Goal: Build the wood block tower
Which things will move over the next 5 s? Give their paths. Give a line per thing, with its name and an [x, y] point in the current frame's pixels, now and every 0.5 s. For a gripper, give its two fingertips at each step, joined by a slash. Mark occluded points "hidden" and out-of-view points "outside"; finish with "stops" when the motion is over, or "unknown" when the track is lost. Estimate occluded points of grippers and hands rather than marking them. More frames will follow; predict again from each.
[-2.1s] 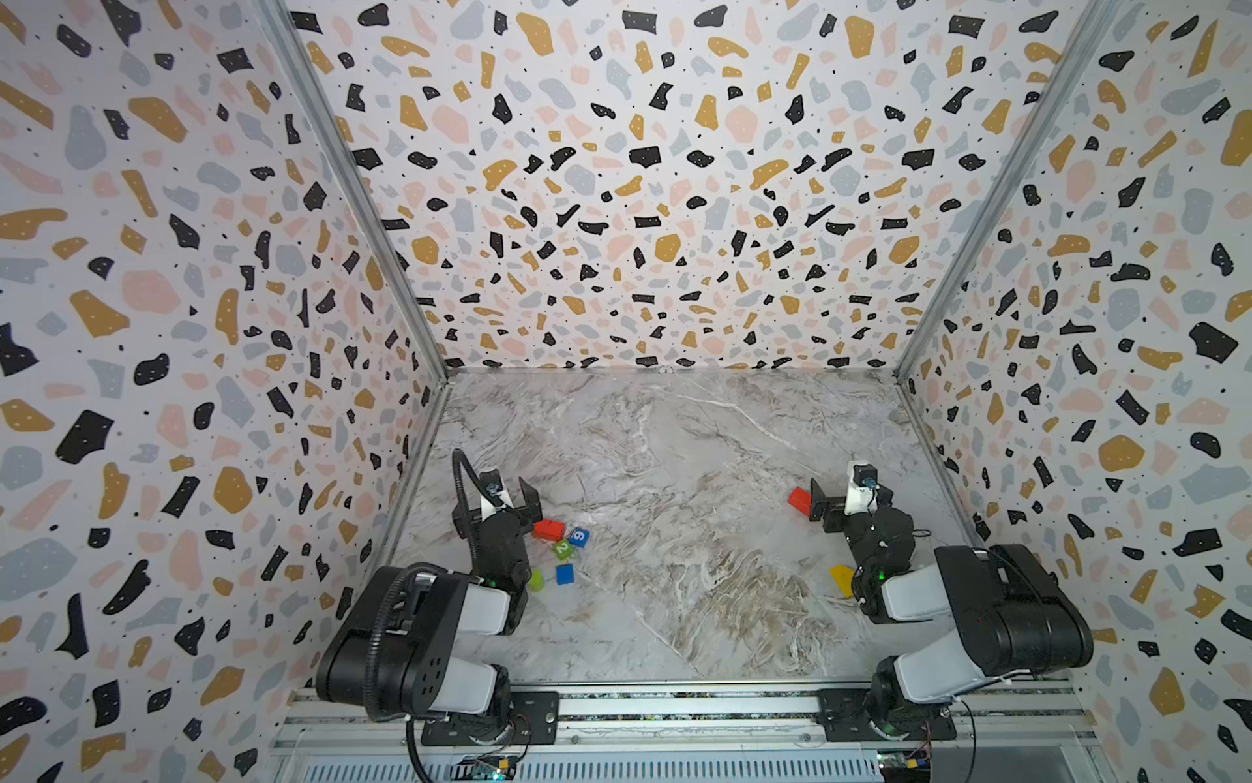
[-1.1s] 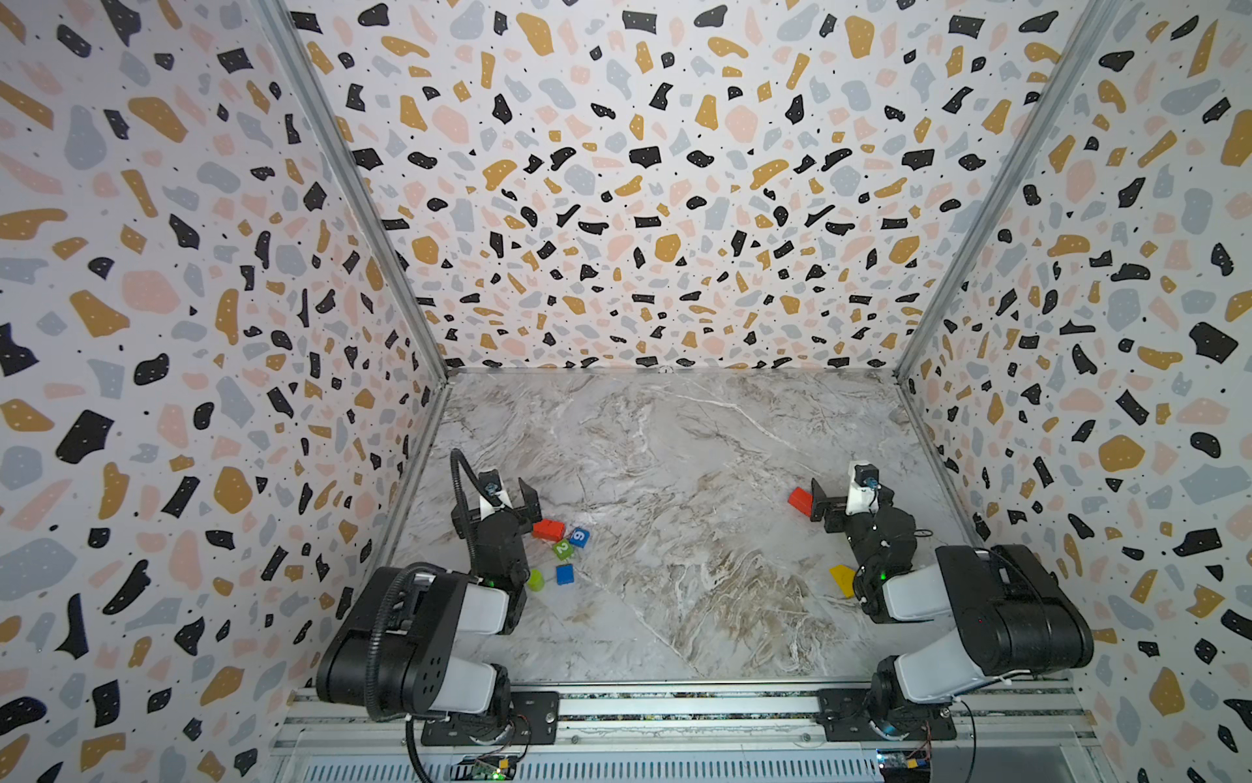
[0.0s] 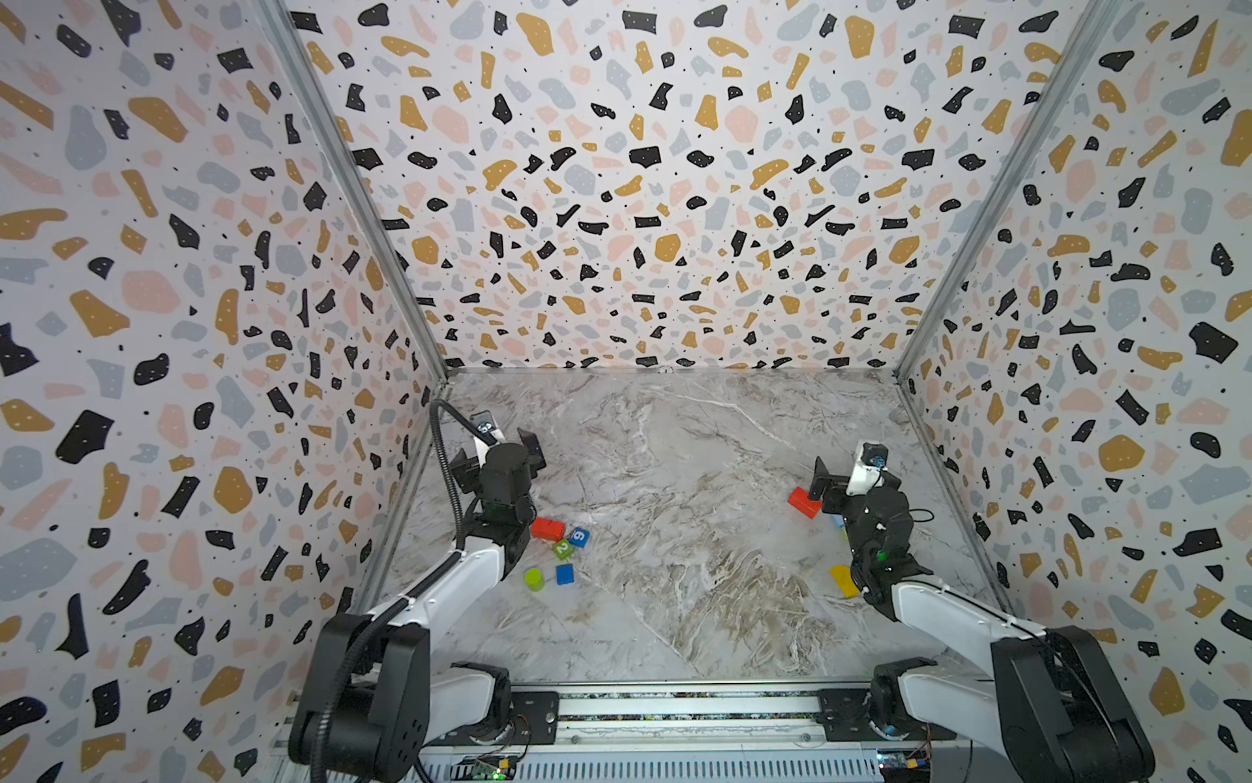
robot's left gripper: [466, 448]/[517, 430] [474, 456]/[525, 428] [456, 488]/[508, 457] [484, 487]/[537, 463] [502, 507]/[553, 488] stops
robot's right gripper: [820, 457]/[870, 462] [730, 442]/[774, 433] [649, 493]/[677, 474] [733, 466]/[767, 461] [786, 482]/[830, 490] [787, 491]/[827, 511] [781, 487]/[816, 511] [781, 480]/[811, 498] [781, 486]/[807, 496] [759, 493]/[788, 495] [716, 493]/[745, 491]

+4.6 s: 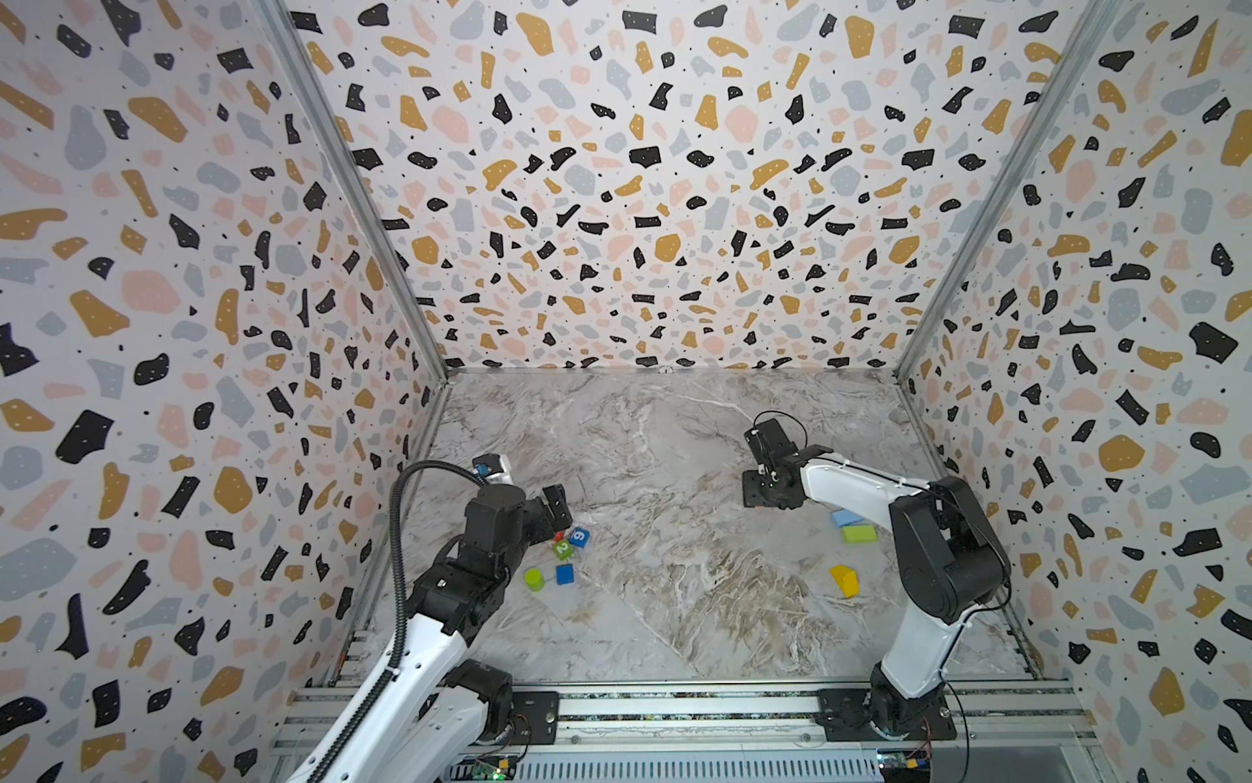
robot's left gripper: [511, 505]/[561, 487] [508, 506]/[557, 488] [508, 513]/[557, 493] [507, 512]/[557, 492] [511, 510]/[560, 491] [516, 510]/[565, 494] [528, 472]/[582, 465] [530, 477]/[582, 479] [518, 499]/[559, 506] [520, 514]/[564, 519] [527, 525]/[565, 530]
robot's right gripper: [750, 492]/[778, 493] [708, 494]/[736, 492] [686, 506]/[714, 507] [682, 504]/[709, 506] [680, 505]/[714, 506] [690, 489]/[728, 490] [727, 513]/[767, 507] [751, 531]/[781, 522] stops

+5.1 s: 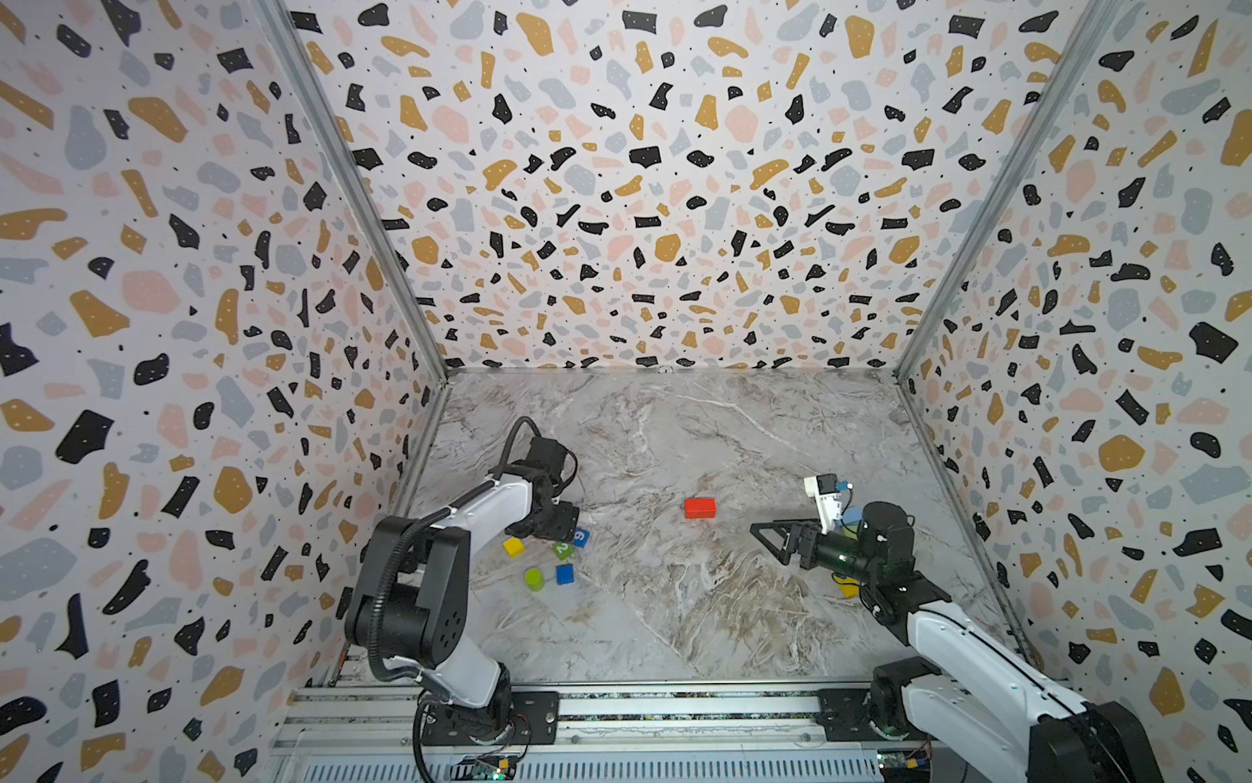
robot's left gripper: [527, 525]/[565, 530] [532, 524]/[558, 528] [536, 506]/[563, 509] [563, 490]/[591, 492] [628, 507]/[657, 509] [677, 526]/[705, 528] [698, 530]/[726, 531] [696, 530]/[723, 531] [687, 527]/[714, 527] stops
robot's right gripper: [753, 529]/[772, 525] [753, 530]/[772, 527] [752, 531]/[773, 532] [756, 517]/[783, 523] [780, 496]/[808, 511] [794, 492]/[821, 511] stops

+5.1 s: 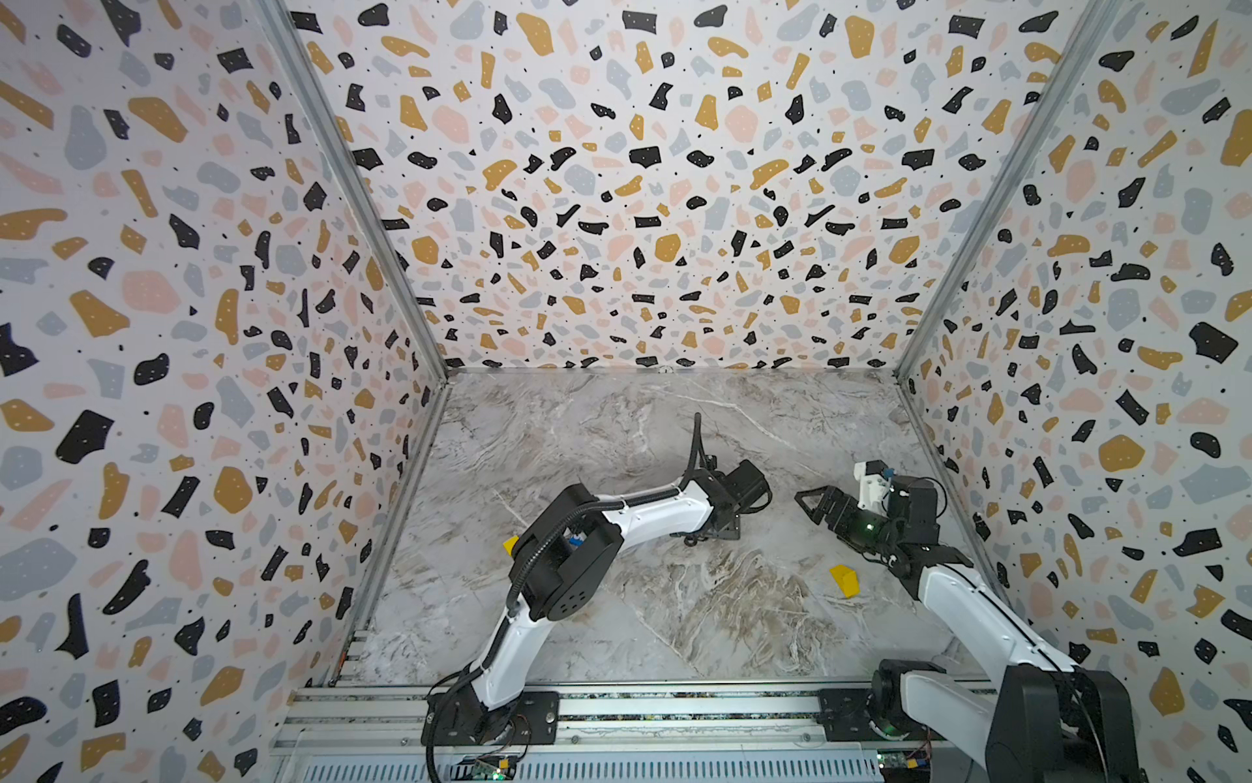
robot's left gripper: [682, 522]/[721, 523] [662, 500]/[710, 499] [611, 515]/[651, 512] [628, 516]/[656, 515] [641, 510]/[668, 508] [647, 509]/[673, 507] [653, 506]/[679, 504] [648, 506]/[677, 503] [592, 491]/[640, 484] [571, 514]/[621, 509] [573, 499]/[623, 501]
robot's right gripper: [799, 494]/[826, 514] [796, 505]/[820, 518] [765, 516]/[781, 519] [747, 531]/[762, 532] [729, 521]/[744, 521] [721, 524]/[736, 525] [716, 523]/[731, 523] [721, 522]/[737, 522] [740, 503]/[764, 502] [791, 501]/[820, 507] [825, 512]/[862, 531]

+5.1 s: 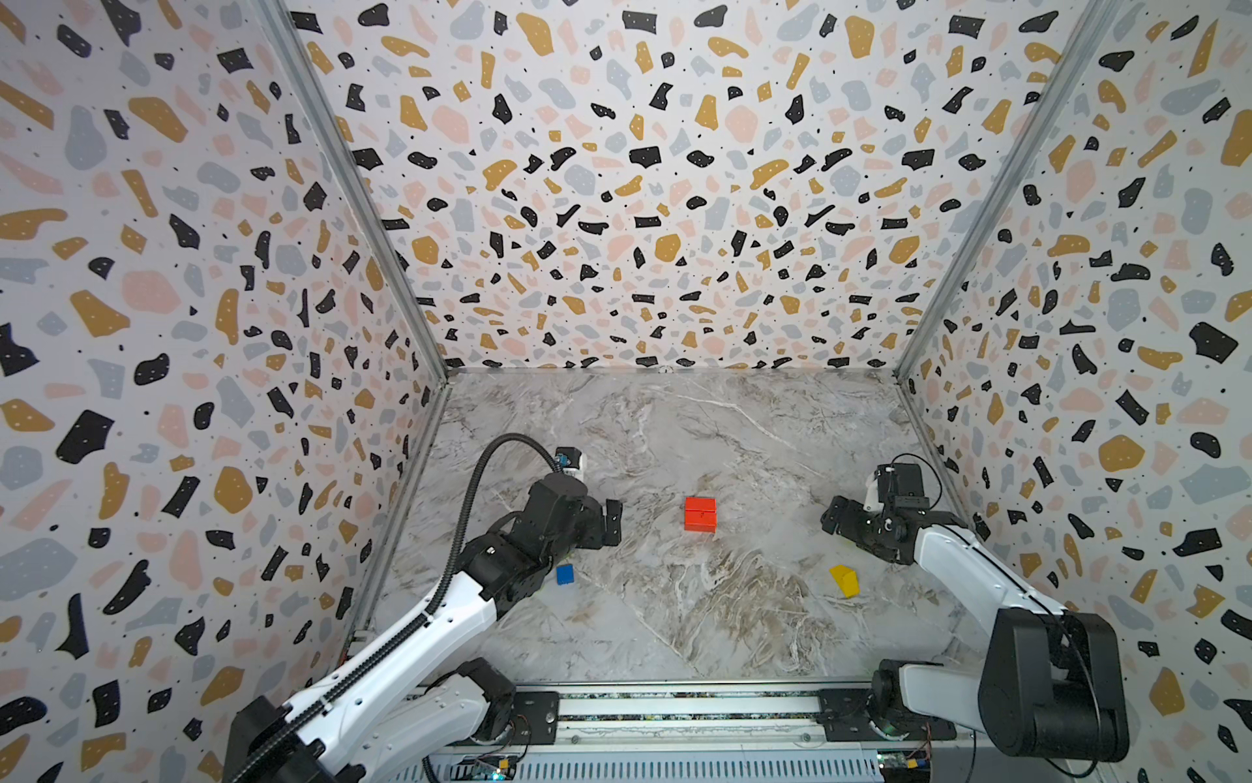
light blue block: hidden hidden hidden [824, 509] [809, 505] [808, 505] [810, 509] [808, 509] [804, 509] [787, 496] [753, 497]
lime green rectangular block: hidden [858, 532] [850, 529] [838, 521] [826, 513] stops
robot's right gripper: [825, 514]/[864, 535] [835, 517]/[874, 542] [832, 506]/[869, 530] [809, 491]/[847, 509] [795, 482]/[835, 493] [795, 478]/[816, 480] [791, 491]/[815, 492] [791, 492]/[810, 493] [793, 494]/[806, 494] [785, 474]/[798, 475] [743, 479]/[756, 481]

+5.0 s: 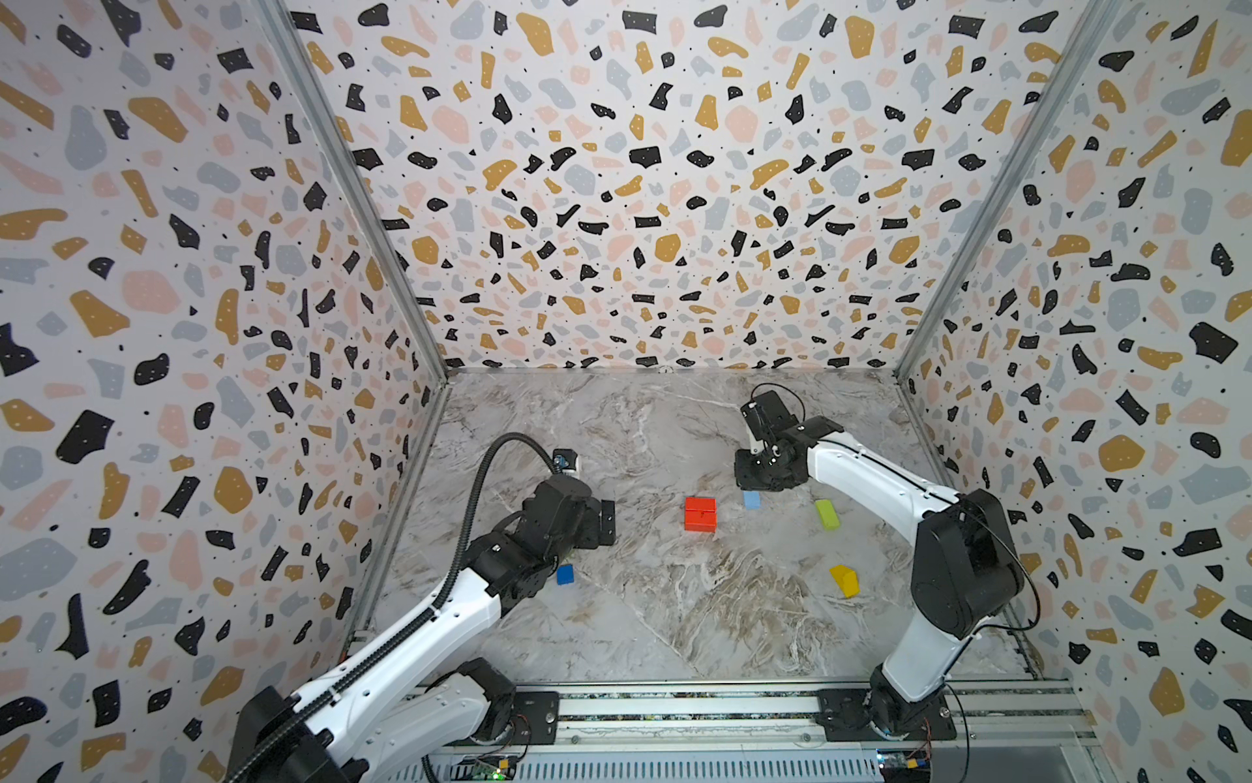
light blue block: [751, 497] [717, 496] [707, 508] [700, 513] stops
robot's right gripper: [740, 479]/[754, 480] [708, 478]/[722, 479] [697, 490]/[710, 492] [690, 496]/[704, 498] stops

